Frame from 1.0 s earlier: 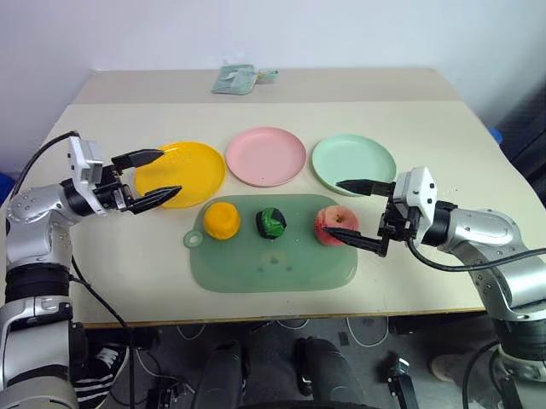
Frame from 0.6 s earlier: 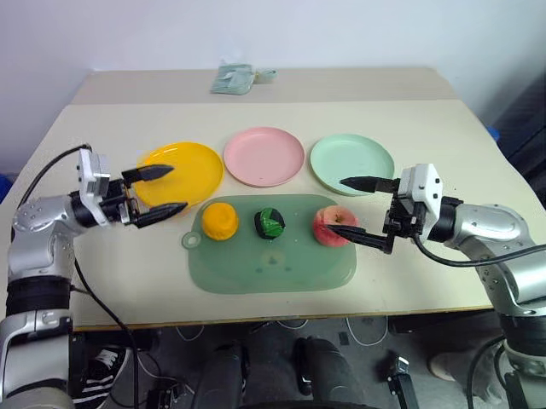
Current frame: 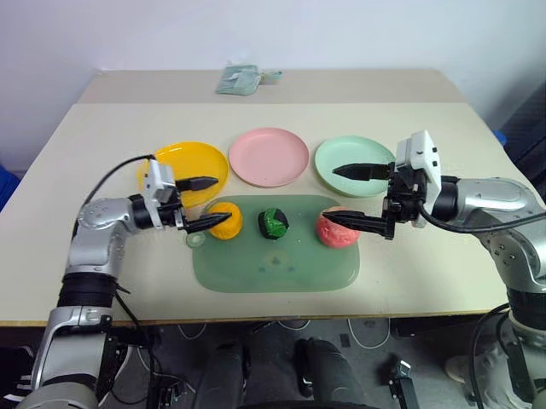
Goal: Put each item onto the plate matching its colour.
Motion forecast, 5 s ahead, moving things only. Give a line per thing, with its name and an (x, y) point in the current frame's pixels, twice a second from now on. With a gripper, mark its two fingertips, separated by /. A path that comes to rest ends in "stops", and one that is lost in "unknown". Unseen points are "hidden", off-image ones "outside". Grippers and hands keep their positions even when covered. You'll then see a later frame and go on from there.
yellow-orange toy fruit: (222, 221) (225, 220) (228, 216) (181, 157) (187, 162) (191, 167) (191, 167) (191, 167) (190, 168) (183, 170) (185, 169)
dark green toy vegetable: (271, 223) (271, 223) (271, 223) (271, 223) (271, 223) (271, 223) (270, 222) (268, 218) (281, 183) (340, 144) (347, 155)
left gripper: (218, 180)/(232, 214) (231, 198)/(242, 229) (235, 199)/(246, 229) (173, 147)/(206, 157) (185, 160)/(207, 181) (193, 180)/(203, 216) (187, 193)/(195, 230) (182, 193)/(192, 231) (178, 186)/(192, 223) (178, 169)/(195, 203) (184, 177)/(199, 212)
right gripper: (332, 171)/(322, 214) (326, 178)/(317, 220) (325, 176)/(317, 220) (325, 131)/(304, 169) (315, 136)/(294, 174) (290, 159)/(273, 200) (275, 189)/(263, 223) (268, 198)/(258, 223) (278, 170)/(268, 189) (340, 126)/(324, 142) (345, 128)/(319, 151)

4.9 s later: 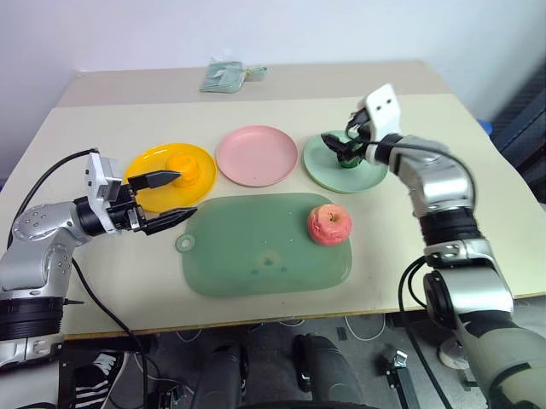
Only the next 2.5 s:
pink-red apple: (329, 225) (329, 225) (334, 225) (304, 170) (274, 158) (273, 162)
left gripper: (182, 174)/(198, 209) (195, 188)/(204, 226) (196, 190)/(204, 226) (183, 166)/(200, 199) (167, 163)/(190, 190) (164, 159)/(188, 187)
right gripper: (351, 115)/(321, 135) (324, 181)/(311, 216) (329, 197)/(319, 229) (307, 148)/(291, 180) (278, 144)/(263, 167) (283, 101)/(261, 128)

